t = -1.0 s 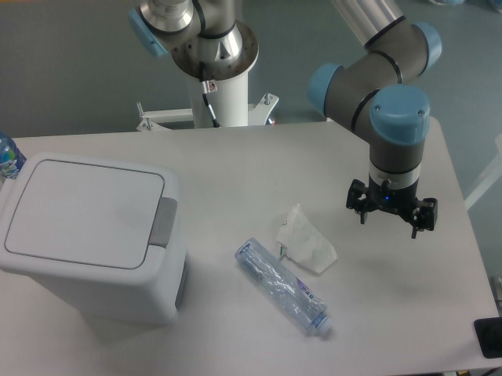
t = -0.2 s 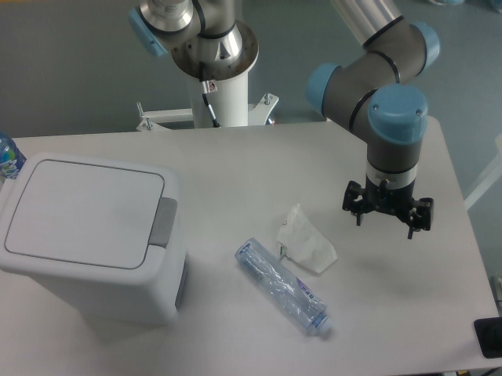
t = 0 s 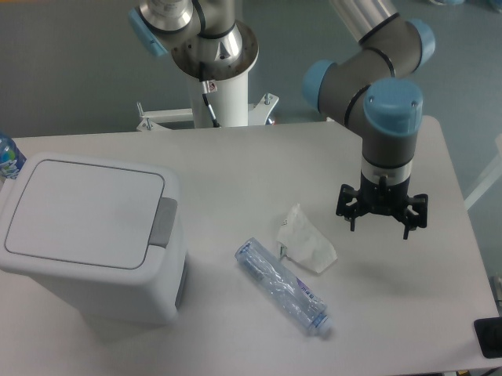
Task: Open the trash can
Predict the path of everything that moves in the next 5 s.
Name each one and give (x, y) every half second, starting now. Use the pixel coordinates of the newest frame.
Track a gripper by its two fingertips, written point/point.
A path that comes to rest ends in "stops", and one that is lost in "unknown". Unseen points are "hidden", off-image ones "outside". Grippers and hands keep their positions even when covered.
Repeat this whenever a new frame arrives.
white trash can lid: (85, 214) (85, 214) (85, 214) (85, 214) (85, 214) (85, 214) (84, 214) (84, 214) (83, 214) (46, 195) (14, 179)
gripper: (404, 233)/(356, 225) (401, 244)/(348, 246) (365, 237)/(308, 233) (263, 212)/(201, 198) (242, 237)/(182, 222) (235, 240)/(177, 225) (232, 241)/(175, 226) (232, 244)/(176, 229) (230, 244)/(175, 230) (229, 245)/(174, 231) (231, 248)/(175, 232)

